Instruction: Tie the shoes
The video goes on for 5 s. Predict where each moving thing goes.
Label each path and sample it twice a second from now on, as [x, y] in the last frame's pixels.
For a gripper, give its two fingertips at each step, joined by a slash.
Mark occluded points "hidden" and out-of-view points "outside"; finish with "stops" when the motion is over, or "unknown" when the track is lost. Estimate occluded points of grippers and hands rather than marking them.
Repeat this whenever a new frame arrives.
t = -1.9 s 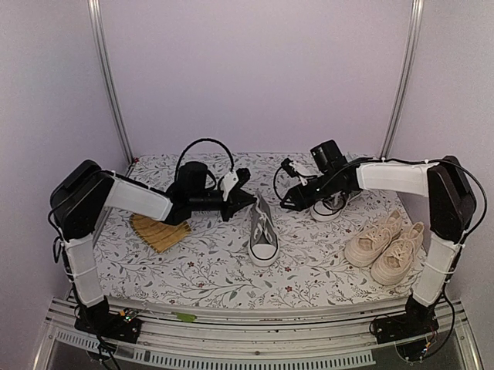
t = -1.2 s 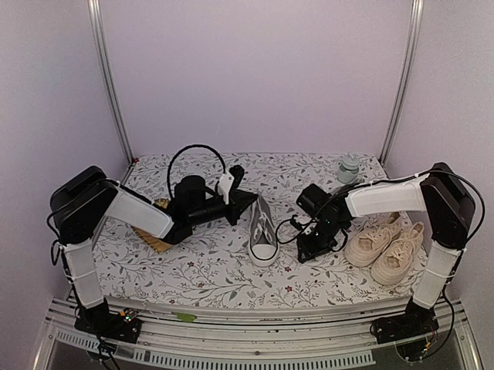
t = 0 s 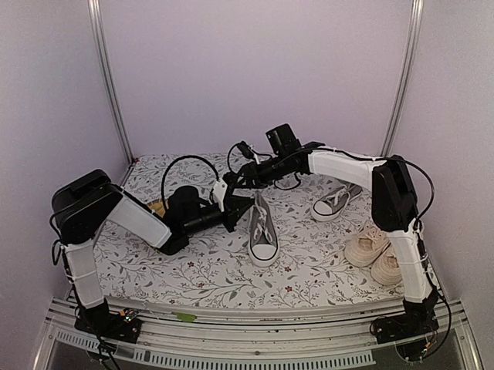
robot's left gripper: [254, 201]/[254, 201] [253, 200]/[253, 200] [253, 199]/[253, 199] [246, 196]/[257, 205] [222, 192]/[232, 195] [226, 215]/[237, 219] [231, 221]/[231, 221] [228, 213]/[228, 213] [249, 222]/[249, 222] [264, 227]/[264, 227] [273, 225]/[273, 225]
robot's right gripper: [232, 184]/[240, 185] [261, 200]/[269, 194] [248, 212]/[257, 205] [252, 206]/[253, 206] [253, 207]/[253, 207] [254, 209]/[254, 209] [254, 210]/[254, 210] [257, 212]/[257, 212] [257, 211]/[257, 211] [260, 209]/[260, 209] [261, 207]/[261, 207]

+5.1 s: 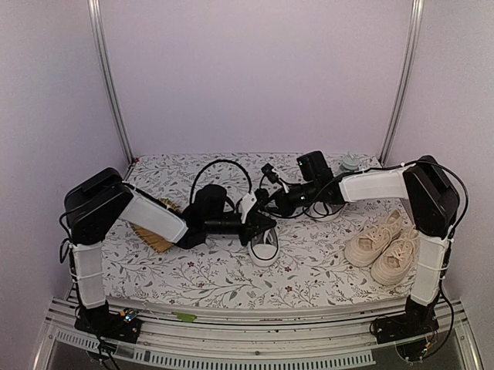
robot's left gripper: [275, 224]/[275, 224] [276, 217]/[276, 218] [286, 227]/[290, 237] [279, 228]/[281, 241] [243, 212]/[244, 220] [252, 194]/[254, 206] [259, 200]/[260, 208] [260, 205]/[260, 205] [254, 211]/[254, 212] [252, 211]/[252, 212] [249, 214]/[249, 214]
robot's right gripper: [261, 208]/[261, 208] [260, 207]/[260, 207] [261, 207]/[261, 207] [261, 207]/[261, 207] [261, 210]/[261, 210] [259, 211]/[259, 211] [259, 211]/[259, 211] [259, 213]/[260, 211] [266, 211]/[270, 204] [272, 217]/[280, 213] [282, 227]/[293, 224]

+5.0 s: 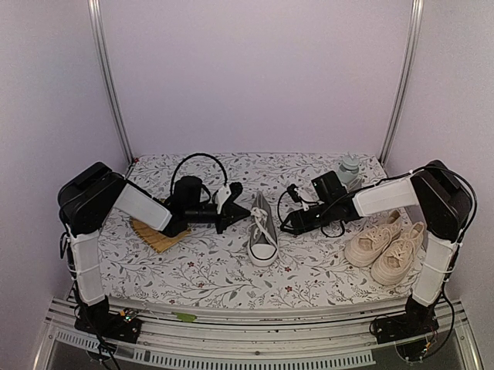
robot's left gripper: [249, 214]/[249, 214] [248, 215]/[248, 215] [248, 215]/[248, 215] [244, 213]/[244, 213] [240, 207]/[245, 229] [258, 204]/[258, 231] [259, 211]/[259, 228] [260, 210]/[260, 216] [259, 209]/[259, 209] stops
robot's right gripper: [282, 227]/[293, 224] [271, 211]/[276, 209] [262, 211]/[265, 209] [265, 212]/[265, 212] [265, 213]/[265, 213] [264, 214]/[264, 214] [264, 215]/[264, 215] [263, 213]/[263, 213] [266, 211]/[267, 209] [268, 202]/[268, 202] [263, 208]/[263, 208]

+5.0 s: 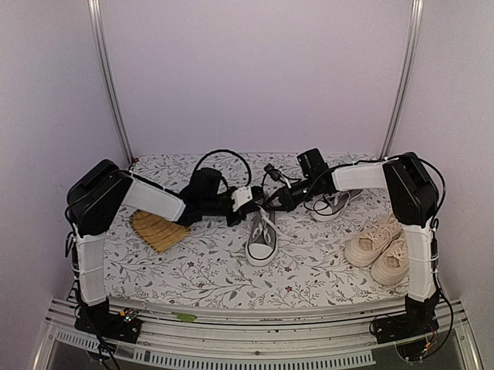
robot's left gripper: [259, 208]/[259, 208] [259, 209]/[259, 209] [259, 210]/[259, 210] [258, 211]/[258, 211] [255, 212]/[255, 213] [255, 213]/[255, 213] [255, 211]/[256, 214] [252, 211]/[253, 221] [255, 212]/[255, 213] stops
robot's right gripper: [263, 208]/[263, 208] [262, 210]/[263, 210] [261, 213]/[261, 212] [259, 215]/[260, 214] [257, 218]/[258, 217] [260, 213]/[260, 213] [261, 211]/[261, 211] [260, 215]/[261, 214] [259, 216]/[260, 214] [258, 216]/[259, 215] [262, 213]/[262, 213]

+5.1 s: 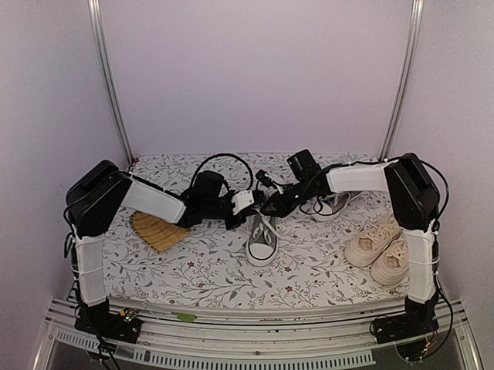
robot's left gripper: [256, 212]/[256, 212] [256, 209]/[257, 214] [248, 201]/[251, 212] [246, 207]/[247, 212] [244, 210]/[244, 210] [244, 214]/[244, 214] [246, 217]/[246, 218] [246, 214]/[246, 214] [244, 219]/[244, 219] [245, 223]/[245, 223] [245, 234]/[245, 234]
robot's right gripper: [262, 212]/[262, 212] [263, 210]/[263, 210] [263, 210]/[263, 210] [263, 211]/[264, 211] [265, 209]/[265, 209] [270, 204]/[271, 204] [277, 211]/[277, 211] [286, 222]/[286, 222] [289, 225]/[289, 225] [288, 224]/[288, 224] [284, 205]/[284, 205]

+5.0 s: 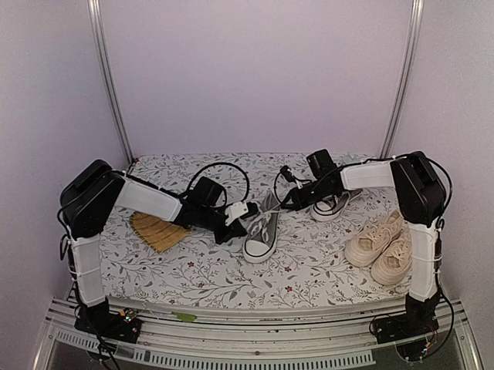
robot's left gripper: [245, 234]/[245, 234] [242, 231]/[242, 231] [233, 219]/[240, 237] [254, 222]/[255, 227] [252, 224]/[253, 226] [248, 229]/[248, 229] [244, 233]/[244, 233] [244, 237]/[244, 238] [244, 238]/[244, 238] [240, 238]/[242, 248] [238, 219]/[242, 234]
robot's right gripper: [284, 205]/[284, 205] [281, 202]/[281, 202] [278, 200]/[286, 198] [280, 197]/[288, 194] [280, 195]/[288, 192] [280, 194]/[288, 191] [277, 197]/[287, 196] [270, 192]/[281, 195] [271, 198]/[273, 199] [274, 202]/[274, 202] [273, 203]/[273, 203]

